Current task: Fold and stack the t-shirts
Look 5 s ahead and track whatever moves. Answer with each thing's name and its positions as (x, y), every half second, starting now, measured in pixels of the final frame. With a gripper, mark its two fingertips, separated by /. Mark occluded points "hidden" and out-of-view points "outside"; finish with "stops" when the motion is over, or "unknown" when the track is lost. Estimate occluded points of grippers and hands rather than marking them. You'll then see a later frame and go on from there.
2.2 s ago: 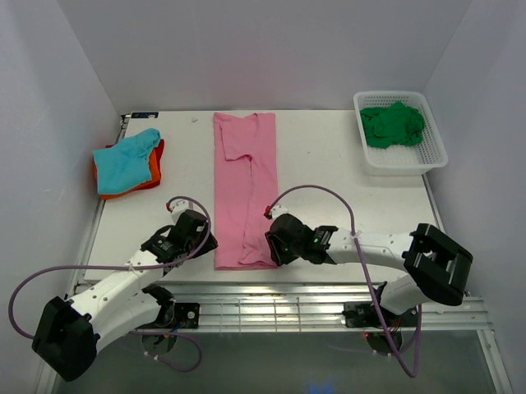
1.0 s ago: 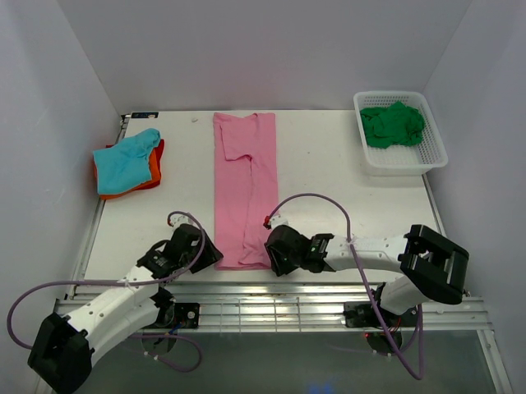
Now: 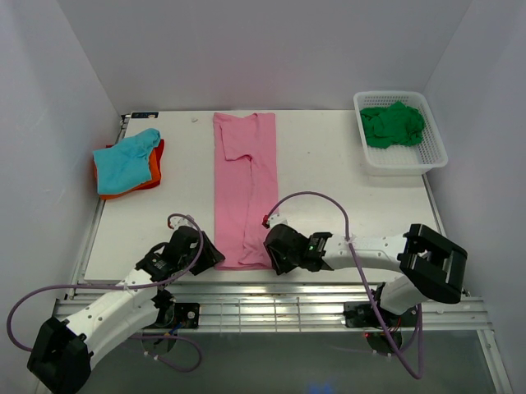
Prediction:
pink t-shirt: (245, 190) (245, 190) (245, 191) (246, 191) (246, 194) (247, 200) (246, 192) (245, 183) (245, 180) stops
robot's left gripper: (213, 263)/(223, 257) (213, 264)/(223, 258) (216, 265)/(222, 261) (220, 268)/(220, 268) (221, 268)/(221, 268) (230, 280)/(230, 280) (238, 243)/(238, 243) (223, 234)/(223, 234) (217, 216)/(217, 216) (222, 204)/(222, 204) (218, 191)/(218, 191)
robot's right gripper: (273, 266)/(281, 262) (271, 265)/(278, 261) (272, 264)/(279, 260) (277, 262)/(279, 262) (277, 262)/(277, 262) (287, 273)/(287, 273) (277, 248)/(277, 248) (283, 222)/(283, 222) (272, 199)/(272, 199) (268, 192)/(268, 192) (270, 182)/(270, 182)

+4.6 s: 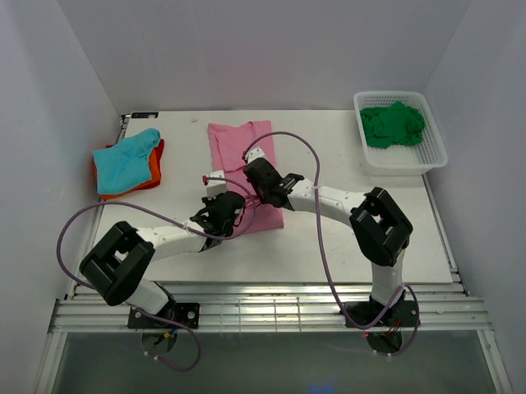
pink t-shirt: (245, 178) (245, 176) (245, 174) (245, 174) (245, 174) (245, 174) (246, 176) (248, 180) (250, 186) (252, 204) (252, 215)
robot's left gripper: (222, 203)/(222, 203) (218, 189)/(218, 189) (219, 183)/(219, 183) (210, 168)/(233, 164) (233, 183)/(233, 183) (241, 203)/(241, 203) (243, 211)/(243, 211) (246, 214)/(246, 214) (248, 228)/(248, 228) (255, 250)/(255, 250) (240, 265)/(268, 260)
robot's right gripper: (268, 190)/(268, 190) (270, 181)/(270, 181) (273, 177)/(273, 177) (271, 165)/(278, 161) (264, 178)/(264, 178) (254, 194)/(254, 194) (247, 186)/(247, 186) (248, 174)/(248, 174) (264, 176)/(265, 175) (277, 192)/(283, 189) (294, 228)/(304, 222)

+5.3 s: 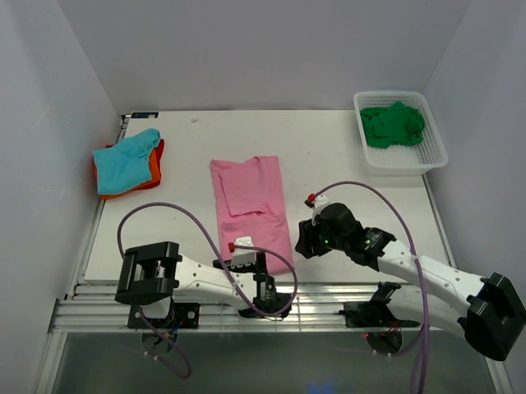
robot's left gripper: (224, 270)/(251, 265) (189, 270)/(218, 265) (212, 272)/(235, 267) (214, 279)/(237, 274) (217, 280)/(239, 275) (223, 281)/(242, 275) (221, 282)/(241, 275) (221, 281)/(244, 276) (229, 280)/(252, 280) (222, 251)/(247, 248) (216, 259)/(241, 255)
robot's right gripper: (296, 248)/(307, 243) (294, 258)/(305, 253) (293, 262)/(305, 257) (289, 261)/(301, 257) (287, 265)/(298, 260) (285, 265)/(296, 261) (282, 265)/(292, 261) stops

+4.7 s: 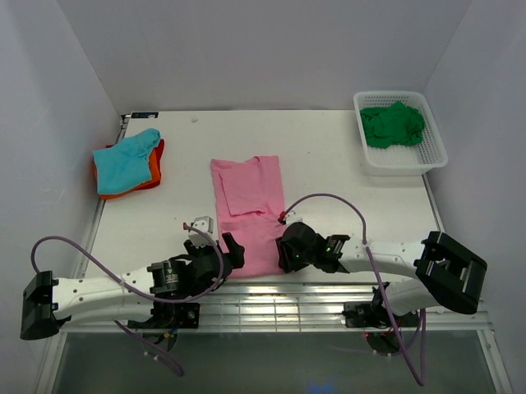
pink t-shirt: (251, 217) (251, 217) (251, 217) (251, 217) (251, 217) (251, 217) (250, 214) (247, 203) (244, 189) (245, 184) (245, 180)
robot's left gripper: (217, 251)/(242, 247) (215, 265)/(240, 261) (221, 268)/(246, 265) (223, 269)/(246, 265) (226, 270)/(242, 268) (234, 270)/(234, 270) (231, 265)/(231, 265) (226, 246)/(226, 246) (222, 219)/(222, 219) (217, 196)/(217, 196) (216, 182)/(216, 182)
robot's right gripper: (280, 264)/(289, 260) (280, 264)/(289, 260) (280, 264)/(288, 260) (279, 264)/(288, 260) (282, 264)/(289, 261) (287, 263)/(287, 263) (285, 258)/(285, 258) (280, 239)/(280, 239) (278, 209)/(278, 209) (271, 179)/(271, 179) (269, 167)/(269, 167)

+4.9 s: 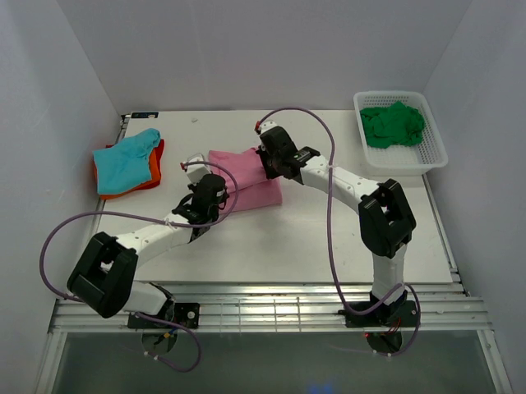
pink t-shirt: (245, 181) (245, 178) (245, 177) (245, 176) (245, 174) (245, 174) (245, 173) (249, 190) (253, 210) (252, 213) (251, 215)
robot's left gripper: (216, 185)/(216, 185) (216, 174)/(216, 174) (218, 177)/(218, 177) (208, 151)/(229, 144) (219, 153)/(219, 153) (237, 180)/(237, 180) (241, 182)/(241, 182) (251, 205)/(251, 205) (243, 230)/(243, 230) (251, 198)/(251, 198) (243, 200)/(243, 200)
robot's right gripper: (269, 169)/(269, 169) (269, 162)/(269, 162) (269, 169)/(269, 169) (264, 149)/(273, 145) (275, 143)/(275, 143) (262, 157)/(262, 157) (253, 155)/(253, 155) (262, 174)/(262, 174) (273, 185)/(273, 185) (280, 163)/(283, 161) (275, 182)/(278, 180)

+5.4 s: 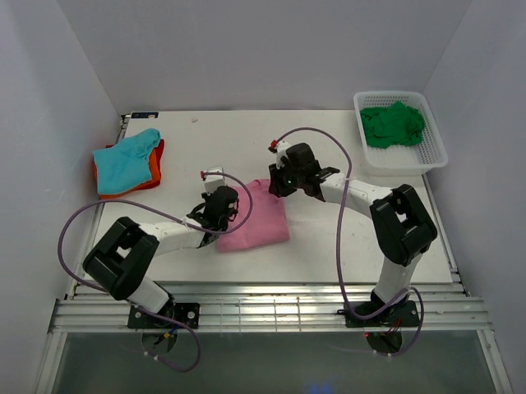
robot's left gripper: (226, 199)/(226, 199) (226, 198)/(226, 198) (224, 199)/(224, 199) (221, 201)/(221, 201) (219, 204)/(219, 204) (215, 206)/(215, 206) (200, 177)/(217, 172) (208, 222)/(230, 216) (212, 228)/(233, 222) stops
robot's right gripper: (270, 190)/(273, 188) (269, 193)/(271, 192) (266, 191)/(269, 190) (270, 195)/(273, 194) (273, 195)/(276, 194) (275, 195)/(278, 194) (283, 185)/(295, 180) (290, 184)/(312, 174) (289, 188)/(311, 178) (274, 200)/(283, 195) (270, 214)/(273, 212)

